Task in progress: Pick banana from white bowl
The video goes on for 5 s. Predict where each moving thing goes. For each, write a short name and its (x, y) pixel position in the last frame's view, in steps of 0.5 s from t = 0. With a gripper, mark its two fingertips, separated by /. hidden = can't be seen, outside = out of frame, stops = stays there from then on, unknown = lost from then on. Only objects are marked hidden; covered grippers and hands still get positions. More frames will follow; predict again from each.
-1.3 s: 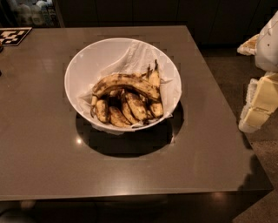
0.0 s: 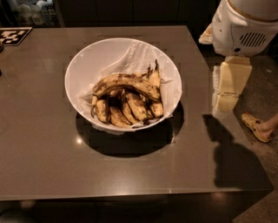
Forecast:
robot gripper: (221, 116)/(200, 41) (201, 114)/(185, 43) (183, 113)/(171, 45) (166, 111)/(157, 46) (153, 105)/(146, 46) (145, 100)/(140, 48) (139, 99)/(135, 52) (133, 100)/(130, 58) (130, 98)/(128, 68) (128, 94)/(127, 74) (127, 91)/(127, 73)

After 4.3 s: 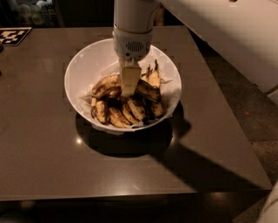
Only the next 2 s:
long brown-spotted banana: (125, 85) (125, 84) (125, 82) (128, 86) (131, 89)
robot gripper: (128, 95)/(127, 74) (127, 92)/(127, 74) (127, 89)/(127, 73) (132, 93)/(131, 75) (136, 96)/(135, 77)

